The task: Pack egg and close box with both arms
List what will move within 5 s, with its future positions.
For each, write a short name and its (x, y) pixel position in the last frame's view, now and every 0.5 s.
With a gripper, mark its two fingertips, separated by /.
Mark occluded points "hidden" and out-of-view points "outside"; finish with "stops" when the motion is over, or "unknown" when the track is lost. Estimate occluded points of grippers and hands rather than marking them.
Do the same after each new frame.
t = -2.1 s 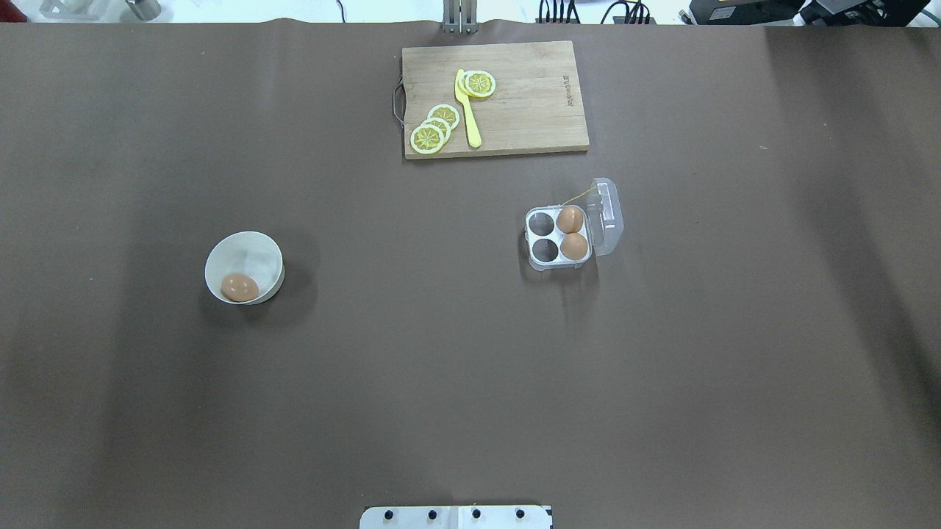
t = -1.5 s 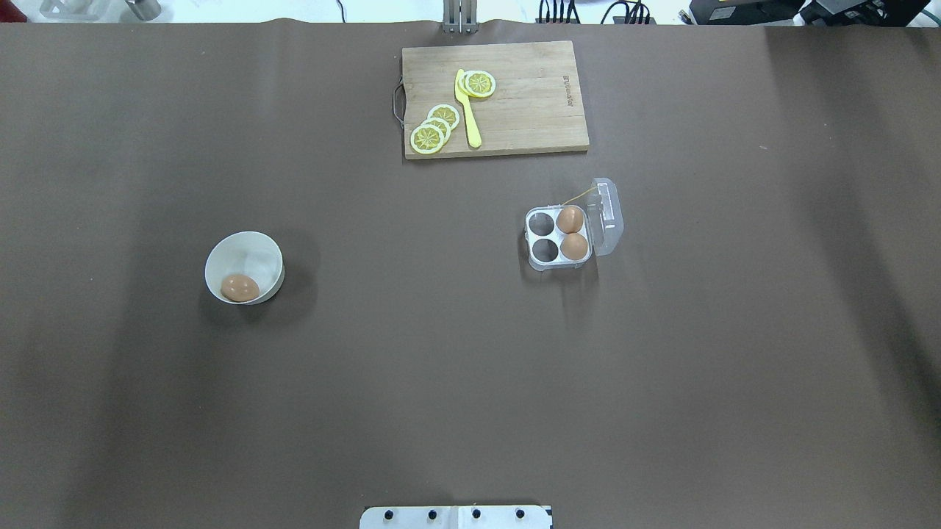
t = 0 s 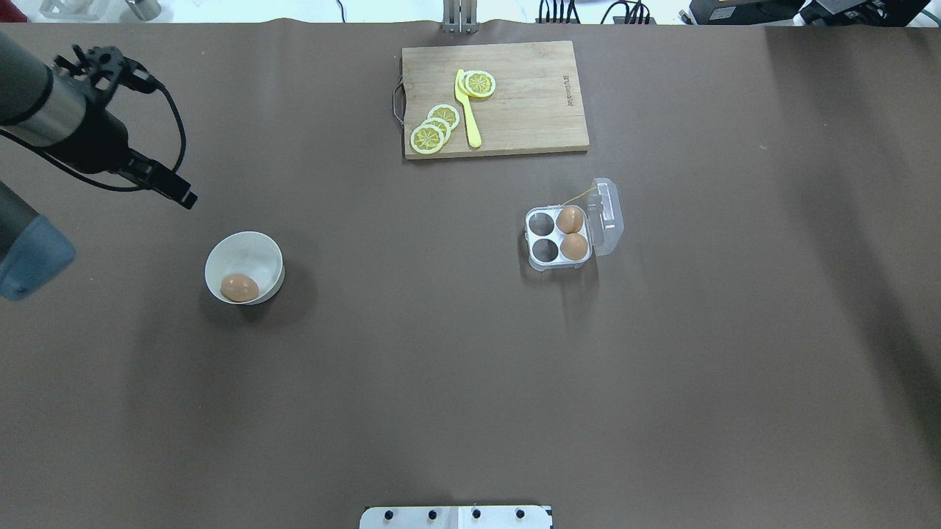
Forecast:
robot's left gripper: (151, 185)/(196, 206) (194, 227)/(235, 255) (208, 251)/(242, 275) (212, 261)/(244, 285) (218, 268)/(247, 290) (223, 271)/(252, 292) (226, 272)/(253, 292) stops

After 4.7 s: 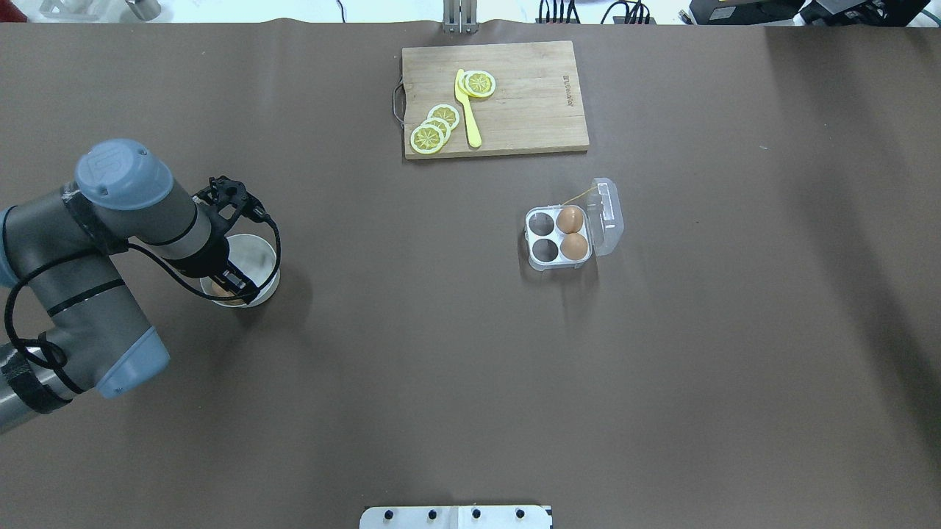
brown egg: (228, 285) (239, 267) (255, 248) (332, 211) (392, 178) (469, 181) (496, 194) (523, 206) (541, 216) (542, 224) (544, 234)
robot's left gripper: (228, 279)/(253, 299) (232, 272)/(257, 292) (255, 240)/(282, 260) (323, 201)/(355, 215) (382, 167)/(415, 171) (461, 177)/(497, 178) (504, 200)/(541, 200) (522, 202)/(558, 199) (529, 203)/(564, 200) (526, 206)/(561, 203) (530, 223)/(564, 221)

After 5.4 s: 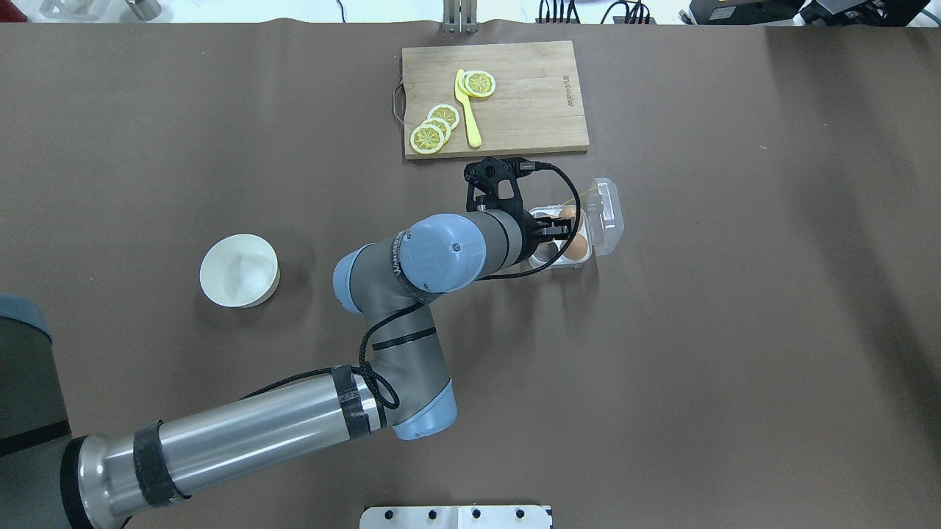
robot's left gripper: (531, 227)/(565, 224) (533, 228)/(568, 225) (527, 227)/(572, 224) (526, 225)/(570, 222) (467, 210)/(508, 211) (341, 164)/(380, 168) (180, 117)/(217, 125) (48, 87)/(87, 99) outside/(22, 117) outside/(7, 130) outside/(1, 129)
robot's right gripper: outside outside outside outside outside outside (890, 195)/(932, 189) (771, 236)/(808, 221) (706, 247)/(736, 231) (669, 240)/(688, 228) (630, 226)/(645, 218)

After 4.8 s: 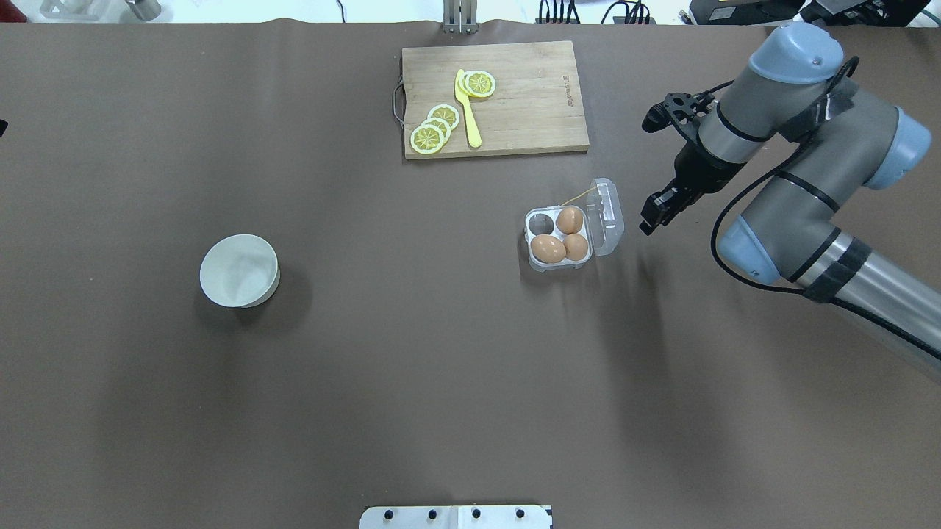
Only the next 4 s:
robot's left gripper: outside/(4, 131) outside outside outside outside outside outside outside outside
robot's right gripper: (646, 231)/(664, 221) (606, 220)/(622, 213) (583, 211)/(601, 204) (613, 191)/(641, 182) (761, 145)/(809, 142) (890, 127)/outside outside outside outside

